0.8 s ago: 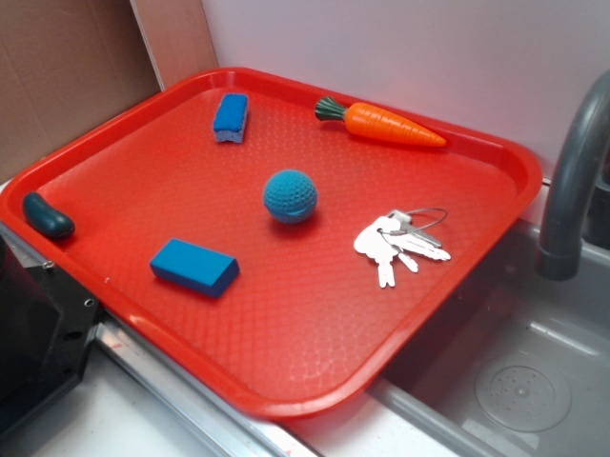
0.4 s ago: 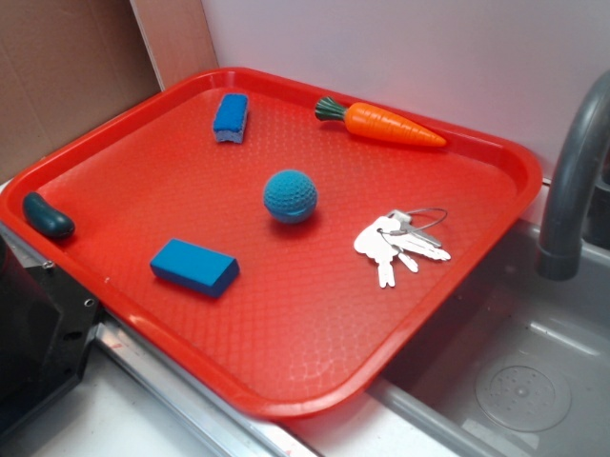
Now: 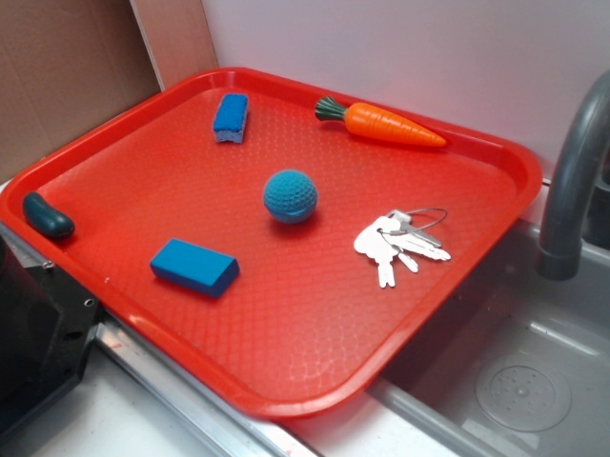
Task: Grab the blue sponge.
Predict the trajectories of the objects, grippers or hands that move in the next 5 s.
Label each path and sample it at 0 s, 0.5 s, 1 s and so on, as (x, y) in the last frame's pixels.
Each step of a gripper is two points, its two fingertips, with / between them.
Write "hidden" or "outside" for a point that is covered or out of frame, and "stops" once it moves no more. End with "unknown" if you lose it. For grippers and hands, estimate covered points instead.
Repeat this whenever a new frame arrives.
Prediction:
blue sponge: (231, 118) (231, 118) (231, 118) (231, 118) (231, 118) (231, 118) (231, 118) (230, 119) (212, 128) (185, 111) (175, 86)
robot's right gripper: outside outside/(207, 4) outside (152, 8)/(216, 7) (153, 7)/(217, 6) (209, 7)/(268, 11) (195, 88)/(251, 101) (196, 93)/(253, 104) (197, 129)/(244, 141) (193, 132)/(229, 140) (159, 31)/(200, 32)

